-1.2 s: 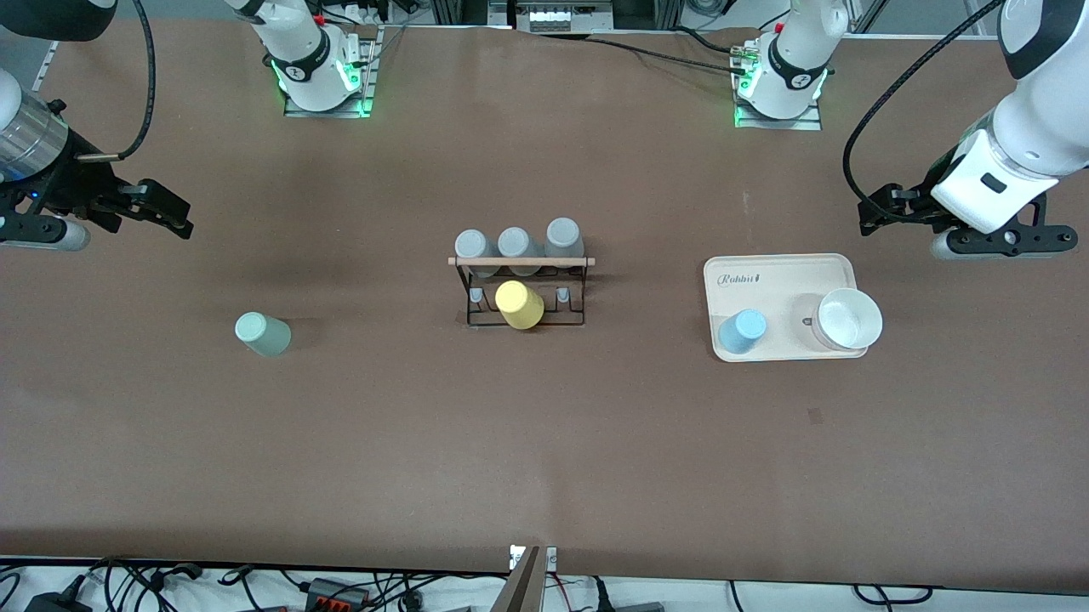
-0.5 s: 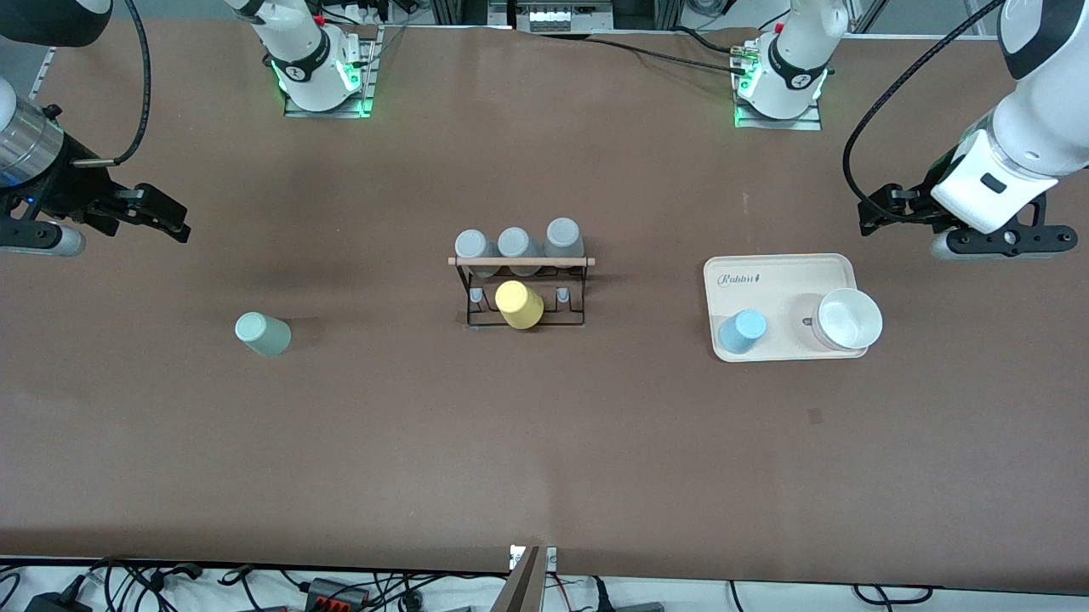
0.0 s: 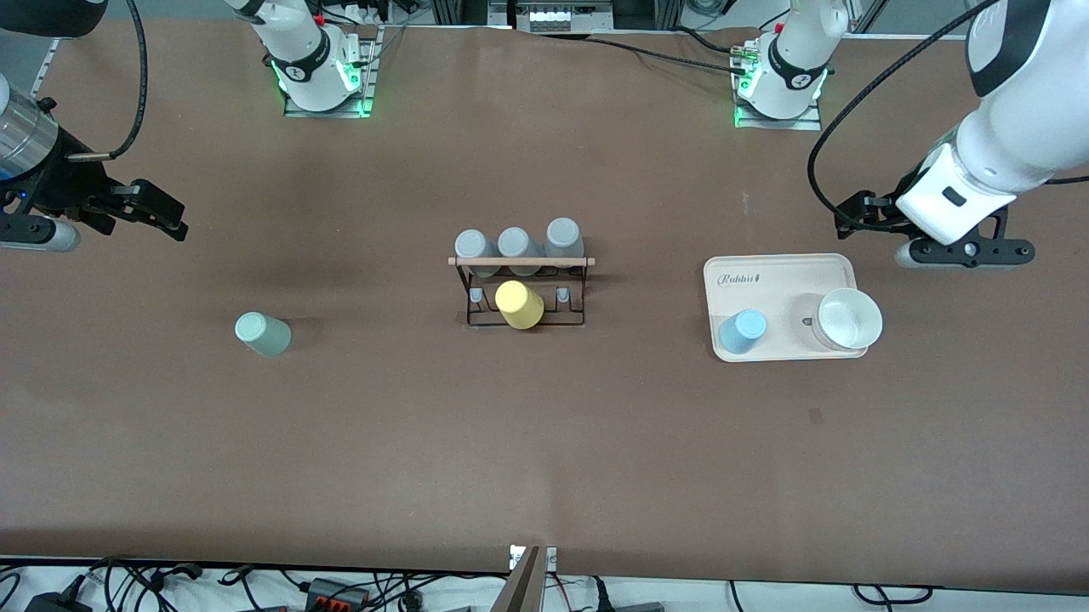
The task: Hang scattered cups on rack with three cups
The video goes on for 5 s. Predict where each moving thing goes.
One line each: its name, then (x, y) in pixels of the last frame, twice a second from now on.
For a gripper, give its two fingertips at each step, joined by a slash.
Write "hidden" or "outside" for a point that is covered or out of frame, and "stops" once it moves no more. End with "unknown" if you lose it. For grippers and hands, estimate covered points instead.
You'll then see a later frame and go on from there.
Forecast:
light blue cup: (742, 332) (742, 332) (742, 332) (740, 332) (736, 325) (733, 288) (721, 256) (618, 290) (590, 305) (570, 303) (561, 303)
robot's left gripper: (841, 234)/(906, 235) (790, 299)/(845, 302) (739, 314)/(786, 318) (721, 312)/(767, 317) (729, 320)/(760, 323) (740, 303)/(775, 307) (723, 223)/(762, 231) (596, 265)/(630, 274) (585, 283)/(621, 291) (565, 278)/(599, 285) (550, 276)/(583, 284)
robot's right gripper: (114, 229)/(180, 234) (115, 228)/(181, 234) (115, 228)/(181, 234) (115, 228)/(181, 234) (115, 228)/(181, 234) (109, 227)/(176, 233) (119, 232)/(187, 237) (125, 239)/(193, 243) (166, 291)/(223, 295) (210, 322)/(259, 321) (228, 328)/(275, 325)

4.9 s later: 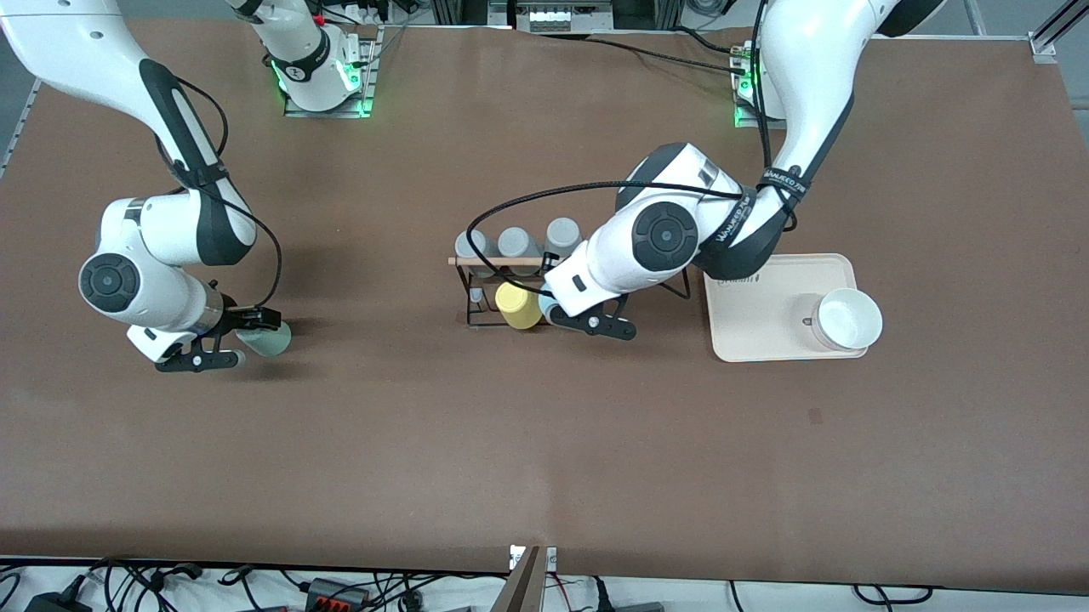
mint green cup: (262, 333) (262, 335) (250, 349) (308, 336) (379, 316) (442, 301) (470, 299) (478, 303) stops
robot's left gripper: (553, 277)/(587, 285) (554, 279)/(587, 287) (593, 286)/(646, 297) (802, 261)/(869, 267) (794, 244)/(858, 248) (799, 240)/(861, 242) (820, 239)/(882, 238) (831, 243)/(894, 241) (838, 253)/(901, 250) stops
robot's right gripper: (224, 328)/(271, 326) (237, 328)/(269, 326) (224, 343)/(258, 340) (258, 326)/(295, 326) (350, 299)/(387, 303) (418, 282)/(454, 287) (450, 277)/(485, 283) (459, 282)/(493, 289) (459, 287)/(493, 294) (431, 302)/(483, 307) (256, 316)/(316, 325)

